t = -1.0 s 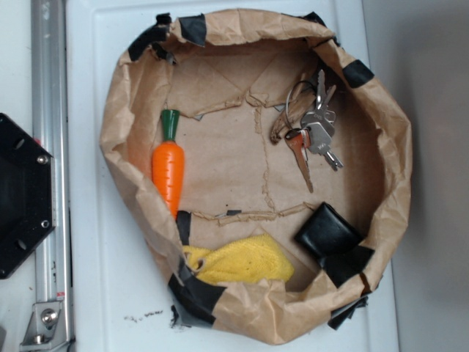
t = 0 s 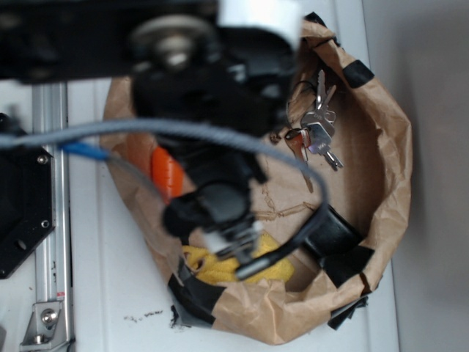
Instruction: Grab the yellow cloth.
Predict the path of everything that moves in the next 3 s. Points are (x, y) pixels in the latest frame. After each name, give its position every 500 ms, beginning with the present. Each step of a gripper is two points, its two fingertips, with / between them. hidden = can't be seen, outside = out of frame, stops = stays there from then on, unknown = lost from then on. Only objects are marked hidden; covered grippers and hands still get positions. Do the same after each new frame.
yellow cloth: (238, 264) (238, 264) (238, 264) (235, 263) (224, 231) (211, 190) (197, 150)
black robot gripper: (187, 167)/(226, 242) (213, 169)/(257, 235) (202, 226)/(242, 270) (199, 234)/(237, 270) (193, 202)/(222, 232) (185, 159)/(204, 184) (177, 116)/(187, 136)

